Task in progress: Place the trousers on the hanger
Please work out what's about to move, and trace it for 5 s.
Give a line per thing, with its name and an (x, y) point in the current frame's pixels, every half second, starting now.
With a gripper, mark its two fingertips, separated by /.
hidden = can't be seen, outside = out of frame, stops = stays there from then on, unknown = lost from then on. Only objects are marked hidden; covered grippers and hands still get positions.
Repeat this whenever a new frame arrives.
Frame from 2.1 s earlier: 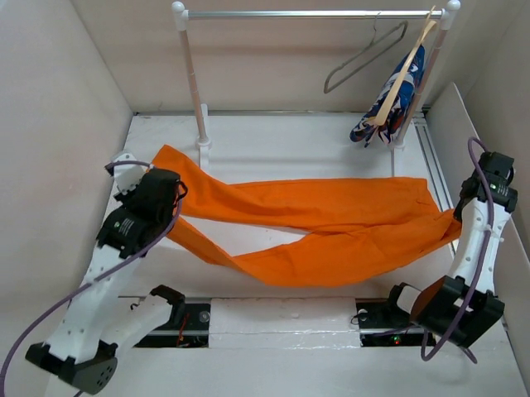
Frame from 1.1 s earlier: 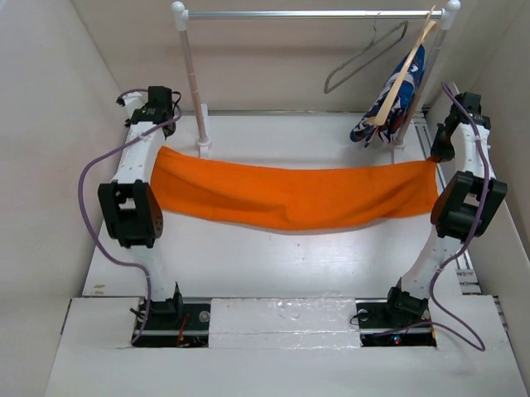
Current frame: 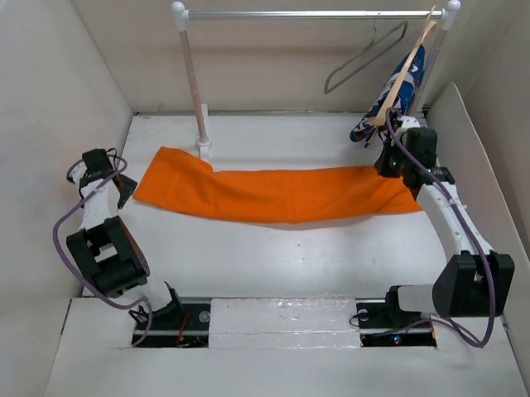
orange trousers: (287, 192) (287, 192) (287, 192) (287, 192) (288, 204) (289, 219) (290, 221) (291, 222) (286, 219) (278, 216) (290, 210)
robot's left gripper: (117, 215)/(132, 194) (146, 205)/(150, 199) (144, 202)/(146, 201) (142, 205)/(143, 203) (120, 198)/(121, 196) (118, 241)/(123, 231) (156, 198)/(173, 180) (150, 230)/(163, 211) (149, 229)/(162, 211) (242, 210)/(245, 208) (309, 243)/(312, 243)
robot's right gripper: (377, 165)/(377, 165) (357, 194)/(370, 194) (406, 201)/(419, 216) (419, 198)/(419, 198) (436, 209)/(436, 209) (430, 231)/(443, 252) (433, 232)/(449, 255) (446, 237)/(448, 240) (447, 202)/(448, 203) (409, 175)/(411, 175) (433, 144)/(435, 145)

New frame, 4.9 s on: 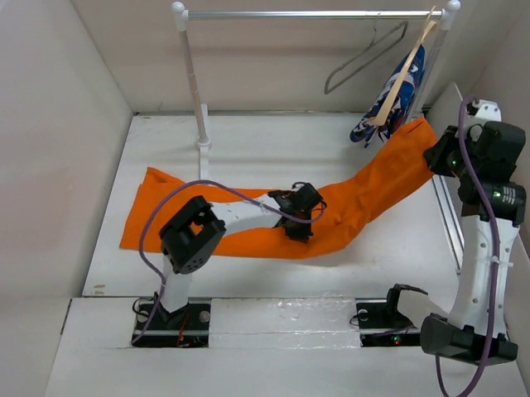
orange trousers: (283, 212) (327, 200) (291, 208) (262, 217) (262, 224) stops
robot's left gripper: (304, 240)/(306, 240) (342, 238)/(344, 238) (218, 166)/(220, 164) (165, 177)/(167, 175) (149, 172)/(155, 166) (225, 223)/(231, 220) (216, 224)/(218, 223) (254, 174)/(256, 173) (248, 199)/(250, 199) (246, 204)/(249, 204) (246, 205)/(249, 204)
robot's right gripper: (428, 151)/(429, 151) (446, 110)/(448, 110) (337, 126)/(339, 126) (227, 162)/(228, 161) (219, 203)/(222, 199) (317, 234)/(317, 234) (327, 256)/(327, 256) (344, 106)/(344, 106) (338, 61)/(355, 66) (319, 57)/(332, 64) (315, 68)/(320, 71)

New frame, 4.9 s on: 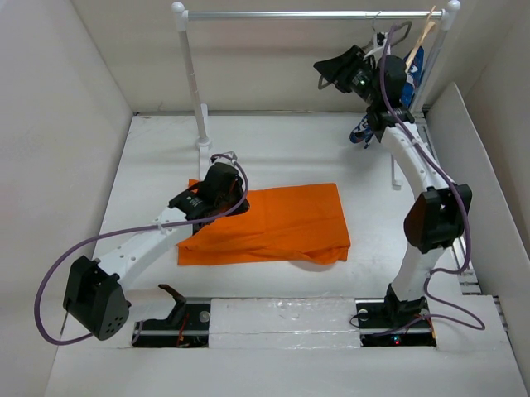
grey hanger: (366, 53) (359, 43) (361, 43) (352, 73) (343, 127) (339, 152) (340, 180) (337, 216) (343, 222) (343, 223) (339, 224)
robot's left gripper: (246, 204)/(249, 204) (248, 198)/(254, 197) (259, 165)/(274, 163) (279, 136)/(296, 135) (317, 147)/(333, 148) (336, 166)/(345, 166) (345, 185)/(347, 185) (333, 225)/(335, 224) (345, 232)/(347, 231) (343, 236)/(345, 234) (342, 238)/(344, 236)
robot's right gripper: (315, 64)/(321, 69) (315, 75)/(317, 76) (322, 91)/(324, 91) (322, 128)/(325, 128) (323, 182)/(326, 181) (325, 198)/(328, 198) (330, 215)/(341, 213) (362, 217)/(362, 217) (356, 219)/(356, 219) (342, 220)/(349, 219) (341, 219)/(344, 218)

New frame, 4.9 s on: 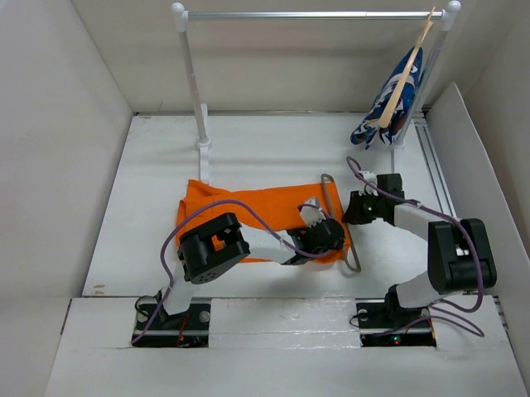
orange trousers: (263, 226) (263, 226) (263, 225) (282, 223) (291, 220) (290, 220) (292, 219) (293, 219) (294, 219) (289, 218) (284, 212)
grey hanger: (339, 224) (339, 224) (340, 224) (334, 226) (320, 228) (307, 227) (297, 225) (295, 224) (294, 221) (292, 211) (292, 196)
robot's left gripper: (342, 237)/(344, 236) (342, 239)/(344, 238) (342, 239)/(344, 238) (339, 239)/(341, 238) (311, 242)/(313, 242) (307, 239)/(310, 239) (291, 235)/(294, 235) (288, 235)/(290, 234) (282, 231)/(285, 230) (291, 217)/(294, 216) (290, 200)/(293, 200)
robot's right gripper: (341, 219)/(343, 218) (337, 219)/(341, 218) (338, 219)/(338, 219) (361, 208)/(361, 208) (364, 208)/(384, 211) (364, 234)/(364, 234) (373, 232)/(373, 232) (375, 232)/(375, 232) (377, 229)/(377, 229) (368, 221)/(382, 225) (332, 205)/(335, 202)

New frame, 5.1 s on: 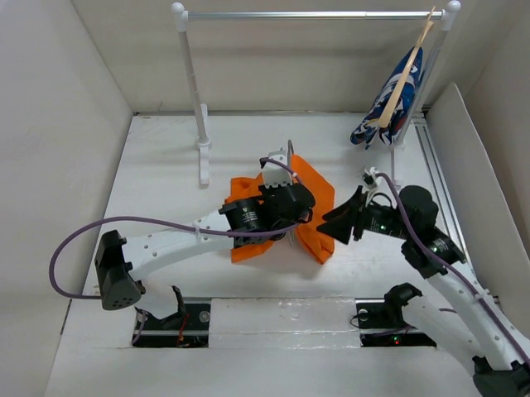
orange trousers: (283, 210) (285, 202) (286, 202) (287, 202) (294, 195) (300, 189) (309, 174) (351, 115) (350, 109) (333, 102) (316, 89)
grey hanger: (291, 192) (298, 181) (299, 179) (300, 171) (290, 151) (283, 132) (295, 112) (349, 53) (355, 49) (340, 59) (327, 59)
robot's left gripper: (290, 195)/(293, 195) (297, 185)/(300, 185) (293, 184)/(296, 184) (290, 157)/(313, 154) (246, 123)/(267, 114) (230, 148)/(254, 139) (256, 153)/(282, 144) (249, 175)/(272, 167) (253, 188)/(277, 182) stops
robot's right gripper: (316, 226)/(321, 217) (277, 234)/(286, 221) (278, 221)/(279, 220) (287, 203)/(289, 202) (290, 170)/(291, 169) (313, 113)/(314, 112) (331, 100)/(331, 100) (386, 41)/(386, 41) (381, 35)/(382, 35) (351, 70)/(364, 70) (350, 102)/(376, 94)

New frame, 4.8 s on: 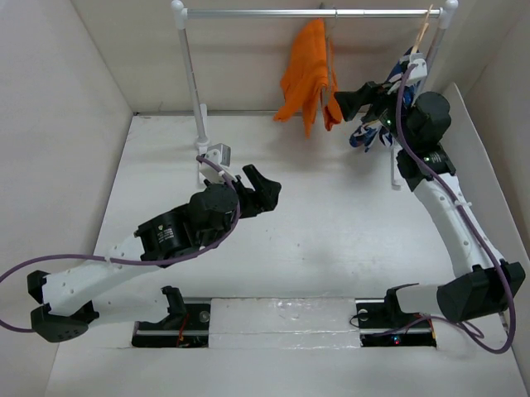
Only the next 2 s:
orange trousers: (310, 79) (329, 106) (318, 88) (323, 103) (316, 92)
robot's left gripper: (254, 189)/(279, 184) (264, 190)/(294, 186) (245, 181)/(270, 172) (242, 190)/(266, 183) (246, 196)/(270, 190)
robot's right gripper: (336, 92)/(361, 86) (370, 124)/(370, 123) (353, 141)/(377, 129) (322, 64)/(349, 57) (314, 64)/(338, 61)

